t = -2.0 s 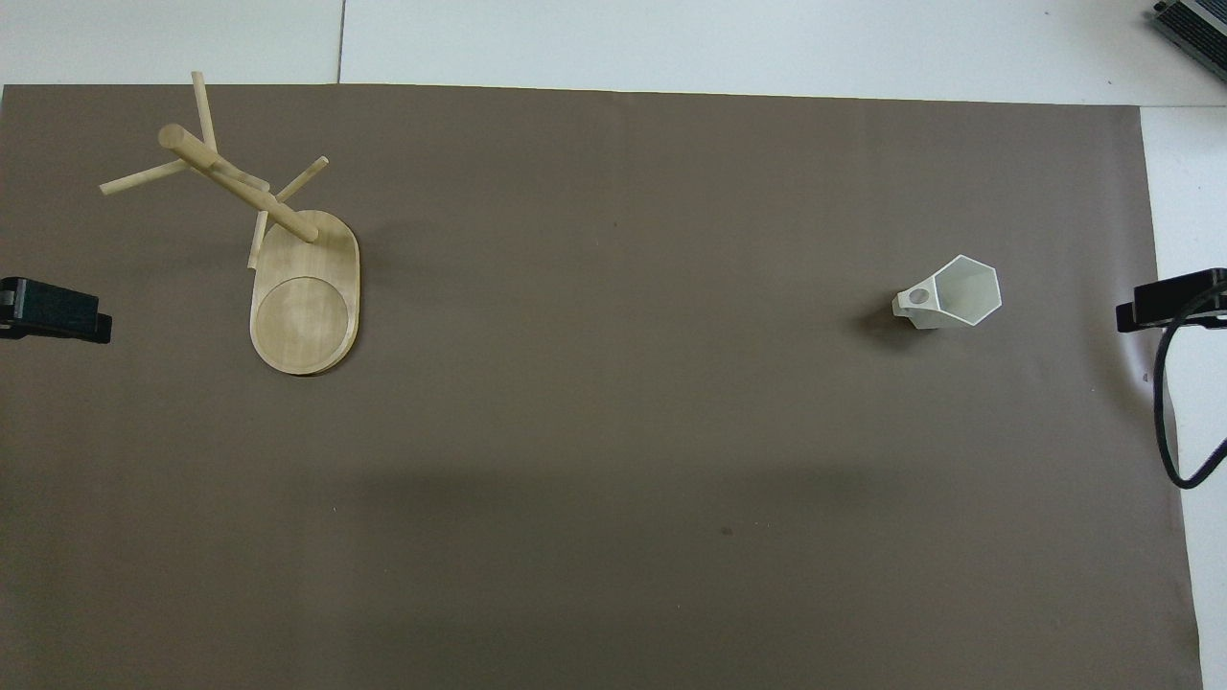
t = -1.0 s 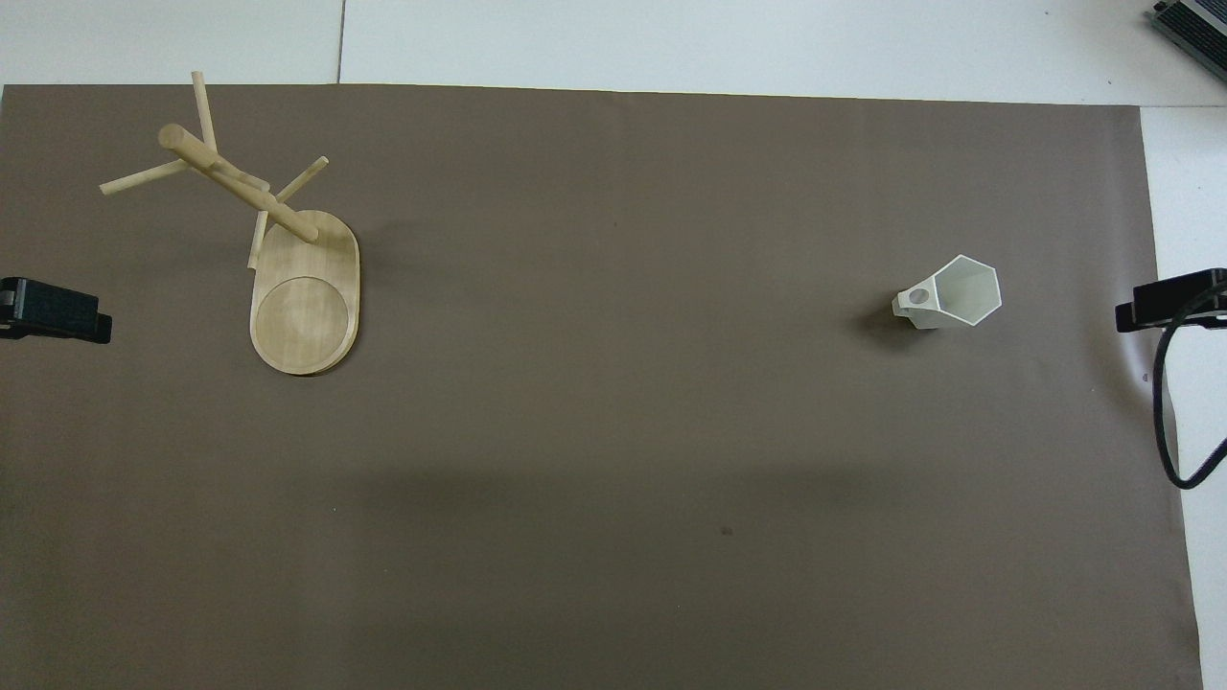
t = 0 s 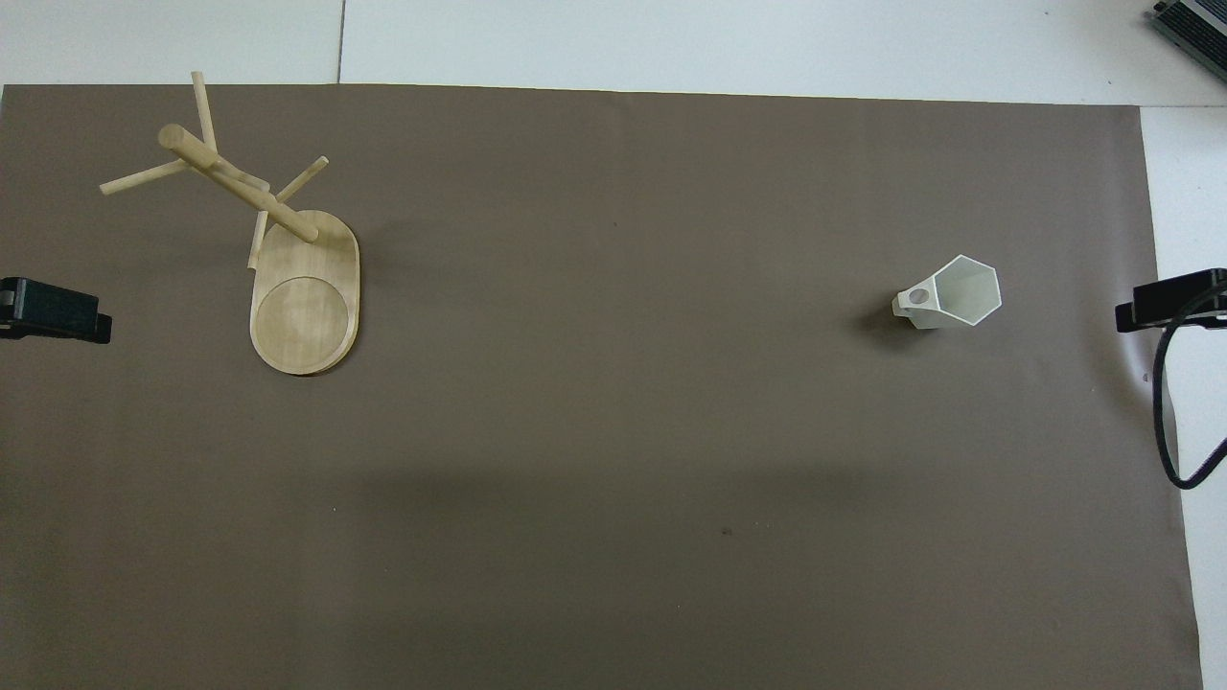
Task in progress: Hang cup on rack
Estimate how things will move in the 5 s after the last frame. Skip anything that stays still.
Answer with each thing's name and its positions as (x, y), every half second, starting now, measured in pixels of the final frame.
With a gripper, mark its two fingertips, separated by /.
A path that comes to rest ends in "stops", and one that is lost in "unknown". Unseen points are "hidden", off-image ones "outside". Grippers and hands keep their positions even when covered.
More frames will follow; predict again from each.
robot's right gripper: outside/(1126, 318) outside/(1127, 318) outside/(1132, 319) outside/(1132, 319) outside/(1129, 319) (1190, 336)/(1094, 330) (1128, 324)/(1043, 318) (1097, 308)/(1021, 300) (1078, 302)/(1005, 294) (1050, 305)/(981, 297) (1047, 305)/(978, 297)

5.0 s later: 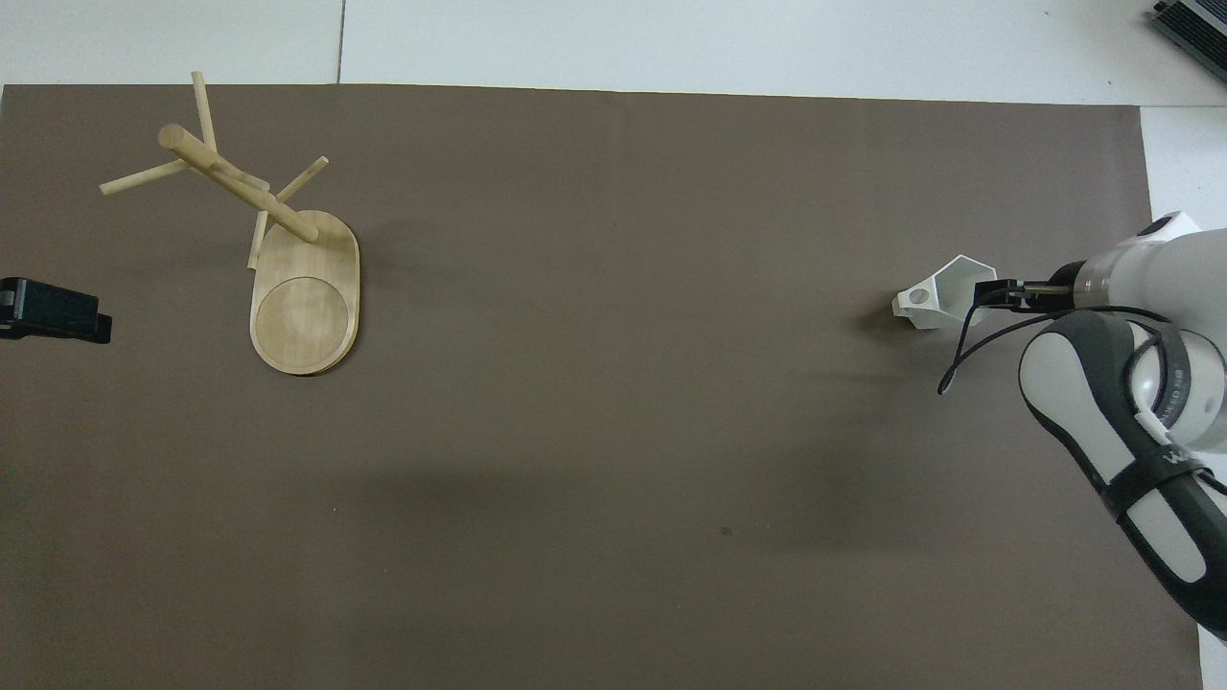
white hexagonal cup: (951, 293) (954, 293) (963, 296) (964, 304) (967, 306) (982, 300) (1009, 297) (1040, 301) (1063, 312) (1020, 327) (914, 331)
robot's left gripper: (96, 329)/outside (96, 329)/outside (96, 329)/outside (96, 329)/outside (96, 329)/outside (96, 329)/outside (96, 329)/outside (96, 329)/outside (165, 388)/(61, 412) (236, 389)/(169, 463) (290, 317)/(279, 428)
robot's right gripper: (1047, 305)/(978, 297) (1036, 310)/(975, 303) (1011, 311)/(984, 308) (1000, 310)/(995, 309) (1001, 314)/(996, 313) (1017, 306)/(1012, 306) (1051, 303)/(1045, 302) (1090, 304)/(1084, 304) (1119, 318)/(1112, 317) (1081, 328)/(1075, 328) (970, 335)/(964, 334)

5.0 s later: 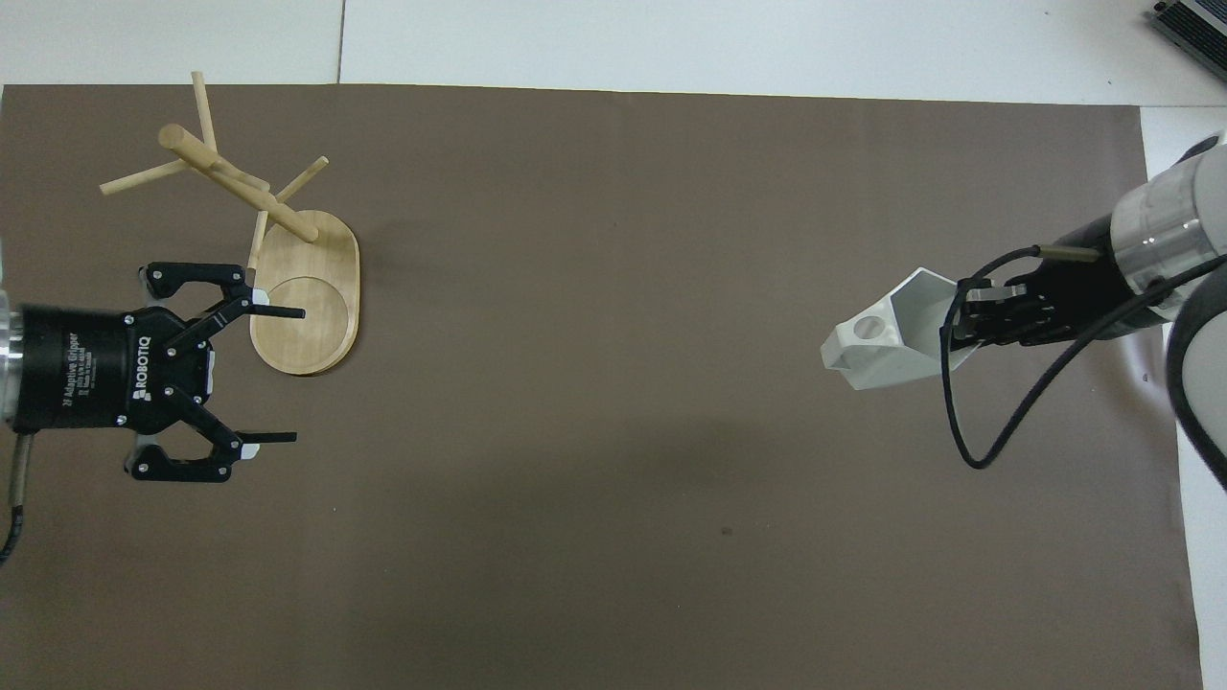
white hexagonal cup: (903, 332) (767, 364) (617, 384) (537, 405) (514, 426) (512, 425) (508, 424) (491, 440) (425, 414) (367, 340) (346, 285)
robot's left gripper: (298, 317)/(289, 428) (434, 351)/(437, 458) (469, 345)/(475, 447) (476, 337)/(485, 439) (497, 357)/(500, 461) (502, 375)/(503, 460) (499, 392)/(496, 467) (474, 404)/(469, 475) (390, 401)/(391, 465) (338, 347)/(365, 395) (315, 298)/(353, 335)
robot's right gripper: (954, 336)/(948, 336) (835, 362)/(829, 362) (689, 378)/(683, 377) (603, 407)/(596, 406) (586, 422)/(579, 422) (585, 424)/(577, 423) (603, 424)/(559, 419) (648, 409)/(567, 395) (686, 389)/(596, 376) (771, 337)/(684, 332) (892, 288)/(807, 284)

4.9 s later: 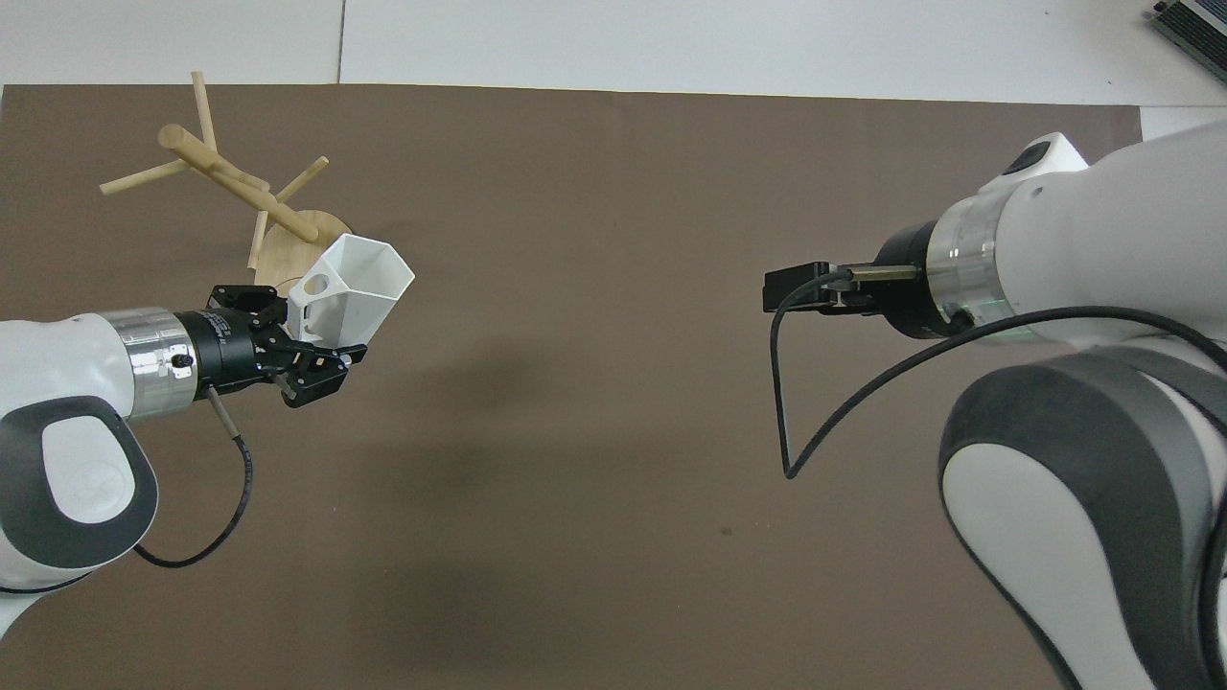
white hexagonal cup: (349, 293) (334, 249) (324, 231) (317, 219) (308, 206) (298, 196) (283, 188) (276, 183) stops
robot's left gripper: (319, 308)/(355, 346) (305, 268)/(347, 300) (300, 257)/(344, 285) (296, 249)/(341, 274) (293, 241)/(339, 262) (283, 235)/(330, 252) (276, 231)/(323, 241) (270, 228)/(317, 232) stops
robot's right gripper: (871, 296)/(785, 291) (976, 262)/(895, 264) (1061, 250)/(980, 261) (1102, 272)/(1023, 287) (1150, 286)/(1066, 307) (1217, 294)/(1121, 318) outside/(1128, 319) (1225, 320)/(1123, 314) (1204, 318)/(1105, 311) (1194, 318)/(1098, 308) (1203, 312)/(1106, 303)

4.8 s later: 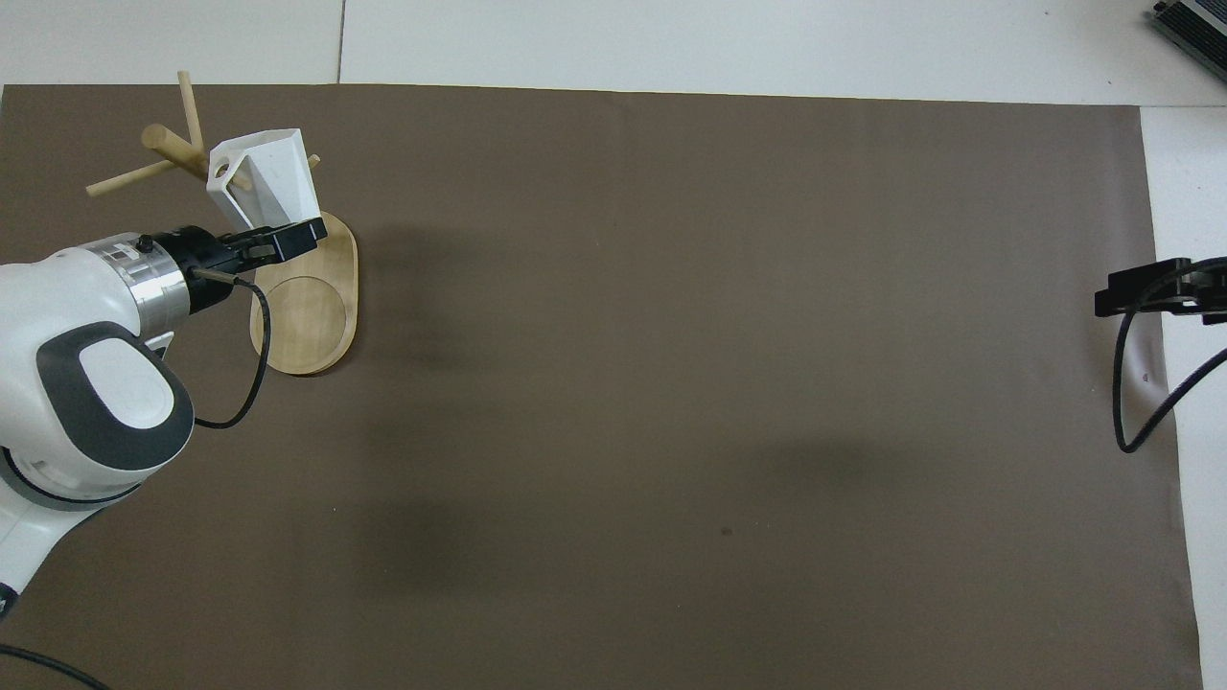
robot's left gripper: (271, 233)/(315, 225) (260, 236)/(321, 226) (255, 250)/(321, 254) (179, 259)/(255, 279) (89, 249)/(162, 304) (111, 232)/(129, 327) (129, 257)/(74, 337) (132, 311)/(27, 331) (92, 338)/outside (100, 332)/outside (109, 336)/outside

